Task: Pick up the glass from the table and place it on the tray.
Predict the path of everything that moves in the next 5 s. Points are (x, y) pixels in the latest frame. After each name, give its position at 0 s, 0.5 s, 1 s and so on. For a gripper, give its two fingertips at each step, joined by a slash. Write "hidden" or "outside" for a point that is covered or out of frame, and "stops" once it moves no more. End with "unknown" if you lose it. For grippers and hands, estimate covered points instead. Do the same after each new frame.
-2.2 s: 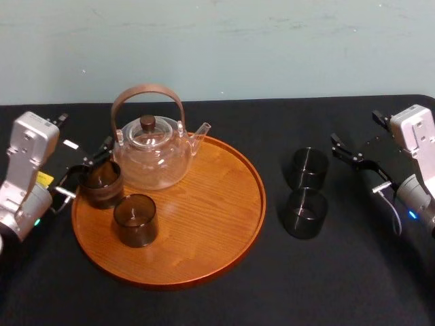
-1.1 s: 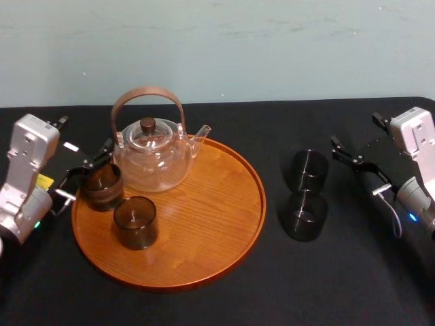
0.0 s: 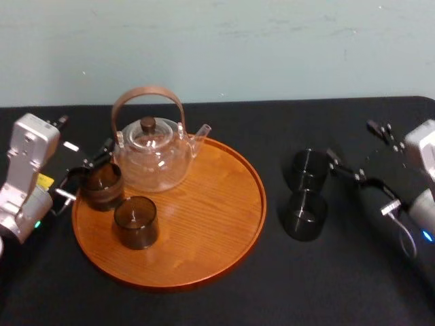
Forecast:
smoky glass cup: (305, 214) (305, 214) (305, 214) (305, 214) (305, 214) (305, 214) (305, 214) (305, 214) (305, 214) (304, 215) (297, 211)
robot's right gripper: (330, 143)/(368, 119) (324, 186)/(363, 157) (311, 210)/(347, 183) (311, 214)/(346, 189) (315, 217)/(350, 193) (306, 221)/(339, 198) (296, 214)/(329, 191) (287, 214)/(318, 192) (286, 215)/(317, 193) (287, 213)/(315, 193) (284, 208)/(312, 187)

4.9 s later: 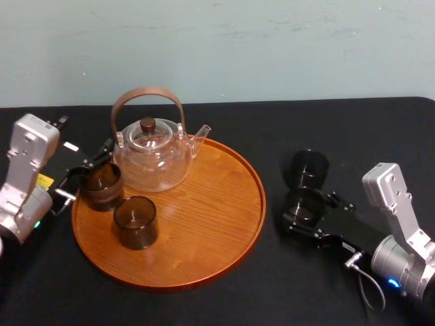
smoky glass cup: (303, 212) (271, 206) (232, 211) (215, 219) (210, 224) stops
robot's right gripper: (286, 211)/(314, 191) (259, 205)/(286, 180) (216, 214)/(242, 185) (194, 223)/(218, 193) (192, 228)/(217, 199) (192, 229)/(219, 196) (197, 207)/(227, 173) (268, 182)/(302, 155) (320, 180)/(357, 159) (316, 185)/(351, 168) (301, 177)/(335, 160)

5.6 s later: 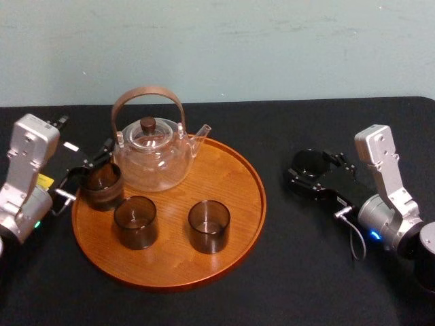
smoky glass cup: (308, 172) (308, 172) (308, 172) (304, 165) (284, 157) (251, 160) (235, 165) (234, 165) (234, 166) (235, 172) (235, 173)
robot's right gripper: (291, 166)/(324, 149) (289, 164)/(322, 148) (291, 163)/(321, 148) (290, 162)/(319, 146) (267, 147)/(297, 128) (227, 157)/(255, 134) (217, 163)/(244, 140) (215, 162)/(242, 140) (215, 162)/(243, 139) (214, 163)/(244, 138) (226, 141)/(257, 115)

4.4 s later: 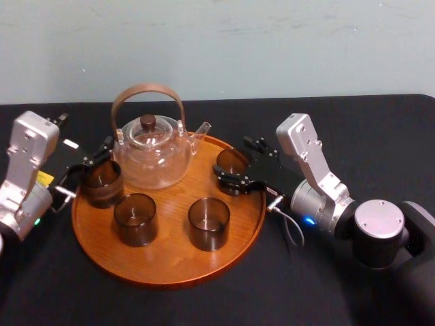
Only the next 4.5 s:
robot's right gripper: (214, 163)/(244, 139) (221, 146)/(252, 120) (288, 127)/(324, 105) (320, 139)/(357, 119) (310, 149)/(345, 129) stops

